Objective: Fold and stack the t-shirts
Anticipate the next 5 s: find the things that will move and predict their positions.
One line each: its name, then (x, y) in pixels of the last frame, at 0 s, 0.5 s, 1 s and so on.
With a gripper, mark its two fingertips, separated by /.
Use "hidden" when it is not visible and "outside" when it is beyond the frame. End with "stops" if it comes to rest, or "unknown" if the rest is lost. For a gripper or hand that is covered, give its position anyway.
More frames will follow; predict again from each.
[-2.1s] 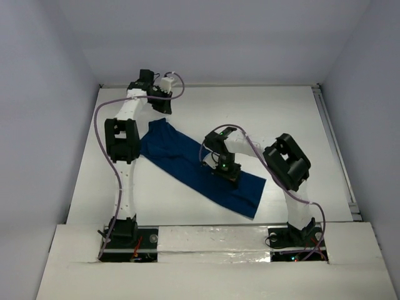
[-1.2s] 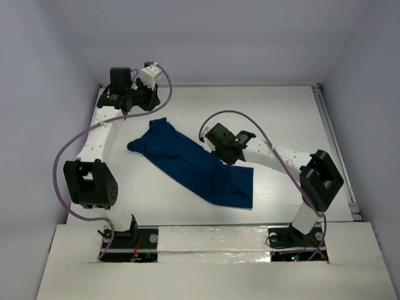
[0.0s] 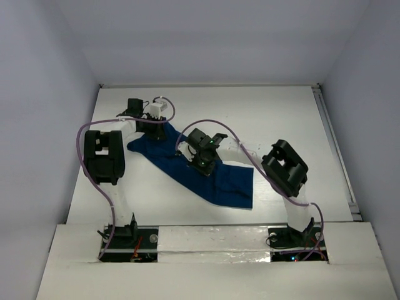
dark blue t-shirt: (193, 166) (192, 167) (192, 167) (192, 167) (191, 167) (191, 166) (190, 159) (192, 156) (194, 156) (195, 156) (194, 160)
robot's left gripper: (166, 138)/(167, 138) (172, 130)/(173, 131) (179, 120)/(180, 120) (171, 112)/(172, 112) (165, 138)/(166, 139) (162, 133)/(163, 133) (170, 116)/(171, 117) (179, 115)/(180, 115) (182, 111)/(183, 111) (186, 111)/(187, 111) (186, 111)/(187, 111)
robot's right gripper: (202, 176)/(202, 176) (198, 178)/(198, 178) (191, 180)/(191, 180) (193, 180)/(193, 180) (195, 180)/(195, 180) (195, 181)/(195, 181) (188, 179)/(188, 179) (186, 180)/(186, 180) (196, 167)/(196, 167) (212, 187)/(212, 187) (209, 201)/(209, 201)

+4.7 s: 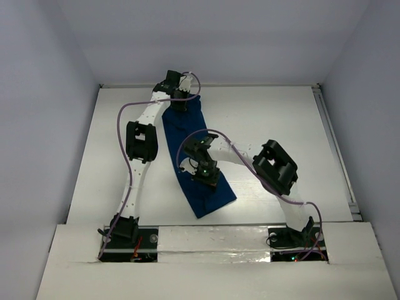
robot's left gripper: (186, 111)/(187, 111) (186, 111)/(187, 112) (183, 105)/(189, 107) (156, 78)/(164, 81) (154, 126)/(159, 128) (151, 121)/(156, 123) (153, 123)/(157, 125) (154, 124)/(158, 126) stops
robot's right gripper: (213, 192)/(213, 192) (207, 203)/(207, 203) (203, 188)/(204, 184) (212, 196)/(212, 187) (207, 212)/(204, 200) (208, 227)/(204, 215) (206, 226)/(203, 215) (208, 223)/(204, 213) (208, 222)/(205, 213) (207, 219)/(204, 209) (207, 220)/(204, 210)

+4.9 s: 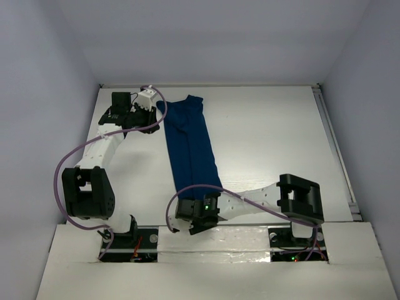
dark blue t-shirt: (193, 161) (193, 161) (193, 161) (192, 157) (191, 151) (190, 145) (189, 142) stops
robot's right gripper: (208, 220)/(204, 210) (203, 217)/(202, 213) (205, 214)/(205, 214) (204, 206)/(204, 206) (195, 168)/(195, 168) (190, 154)/(190, 154) (186, 138)/(186, 138) (186, 142)/(186, 140) (185, 138)/(186, 131) (186, 132)/(188, 123) (192, 146)/(192, 146)

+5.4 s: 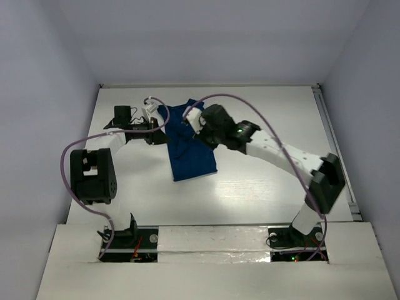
robot's left gripper: (172, 140)/(172, 140) (196, 144)/(196, 144) (188, 150)/(188, 150) (182, 142)/(182, 142) (176, 140)/(177, 140) (174, 135)/(175, 135) (152, 104)/(153, 105) (137, 112)/(138, 112) (138, 112)/(139, 113) (140, 115)/(141, 115) (146, 120)/(147, 120)
robot's right gripper: (204, 139)/(204, 139) (215, 123)/(215, 123) (213, 124)/(213, 124) (209, 135)/(209, 135) (208, 143)/(208, 143) (209, 155)/(209, 155) (201, 176)/(201, 168) (200, 175)/(200, 166) (198, 173)/(198, 164) (196, 175)/(197, 166) (191, 171)/(191, 171)

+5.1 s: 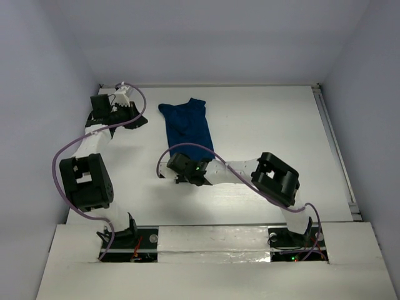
dark blue t-shirt: (189, 140) (191, 144) (194, 149) (199, 157) (208, 171) stops
robot's left gripper: (147, 120)/(148, 120) (169, 124)/(169, 124) (190, 135)/(191, 136) (194, 148)/(195, 148) (208, 172)/(209, 173) (202, 158)/(202, 158) (198, 150)/(199, 151) (197, 158)/(198, 158) (198, 165)/(199, 165) (186, 130)/(186, 130) (180, 134)/(180, 134)
robot's right gripper: (191, 171)/(191, 171) (197, 175)/(197, 175) (199, 181)/(199, 181) (201, 177)/(201, 177) (205, 176)/(205, 176) (207, 171)/(207, 171) (207, 170)/(207, 170) (208, 161)/(208, 160) (205, 155)/(205, 155) (206, 152)/(206, 152) (202, 150)/(202, 149)

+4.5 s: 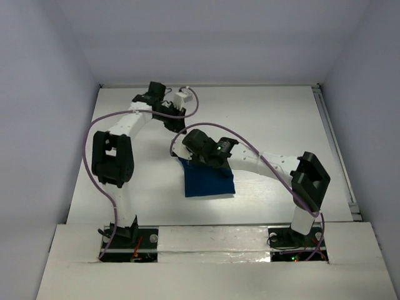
robot's left gripper: (187, 133)/(188, 134) (180, 133)/(180, 133) (178, 144)/(179, 144) (175, 143)/(176, 143) (188, 142)/(189, 143) (196, 138)/(197, 138) (194, 138)/(195, 138) (192, 150)/(193, 150) (193, 155)/(194, 155) (193, 155)/(193, 155) (185, 136)/(188, 138)
robot's right gripper: (206, 153)/(206, 152) (202, 150)/(202, 149) (202, 145)/(202, 145) (203, 142)/(204, 137) (216, 145)/(216, 145) (213, 156)/(213, 156) (220, 143)/(220, 143) (216, 154)/(216, 154) (216, 155)/(216, 155) (218, 155)/(218, 155) (215, 145)/(215, 145)

